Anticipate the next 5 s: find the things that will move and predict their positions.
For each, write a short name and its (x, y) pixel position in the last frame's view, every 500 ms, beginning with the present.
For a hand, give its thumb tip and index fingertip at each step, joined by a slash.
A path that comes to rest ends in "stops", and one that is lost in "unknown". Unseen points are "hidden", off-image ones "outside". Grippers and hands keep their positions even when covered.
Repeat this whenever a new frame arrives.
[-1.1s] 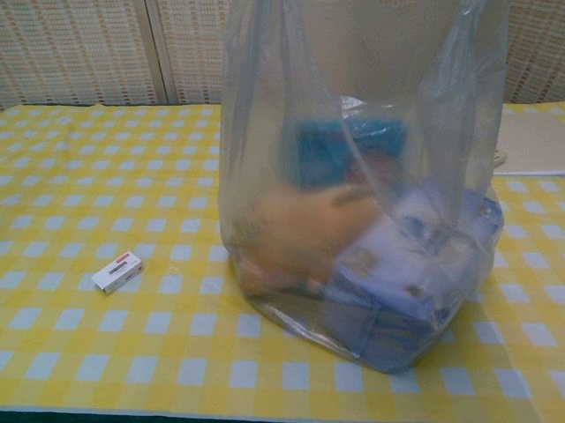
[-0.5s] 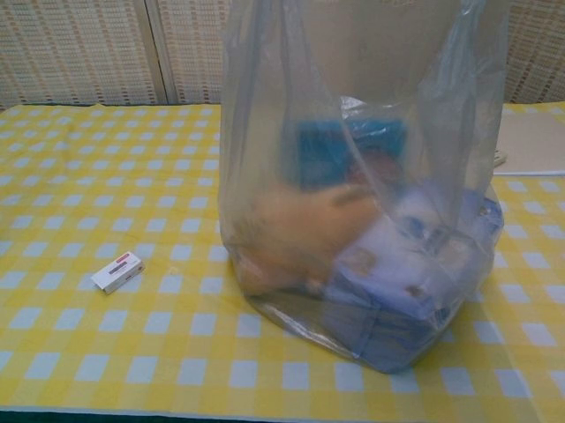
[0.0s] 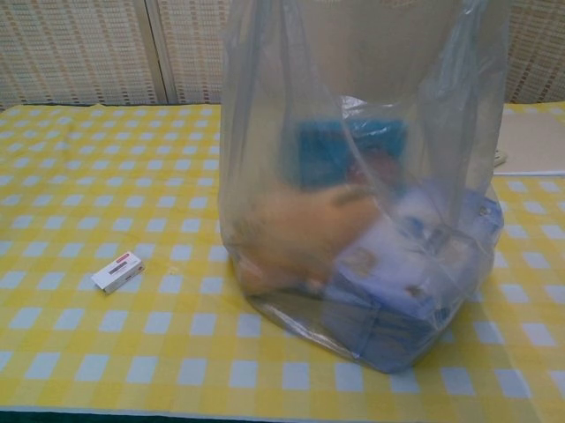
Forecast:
translucent plastic bag of goods: (360, 183) (360, 183) (360, 183) (360, 183) (360, 183) (360, 183) (358, 183) (356, 184) (350, 186) (343, 187) (339, 189)
right black robot hand: outside (563, 0)/(528, 0) (521, 0)/(467, 0) (483, 0)/(427, 0) (440, 0)/(384, 0) (382, 0)/(325, 0) (334, 0)/(276, 0) (301, 0)/(242, 0) (260, 0)/(199, 0) (230, 0)/(165, 0) (204, 0)/(136, 0)

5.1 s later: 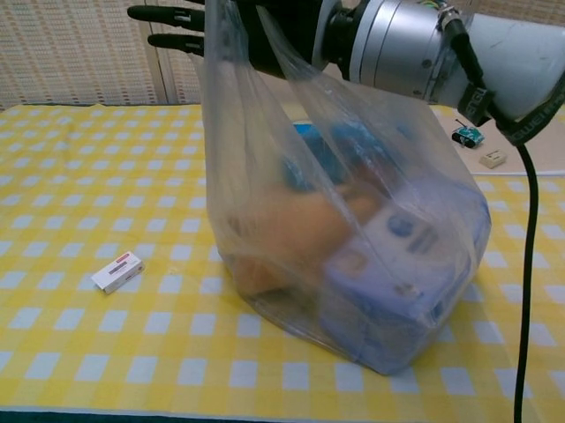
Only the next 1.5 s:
translucent plastic bag of goods: (338, 189) (336, 183) (338, 176) (338, 170)

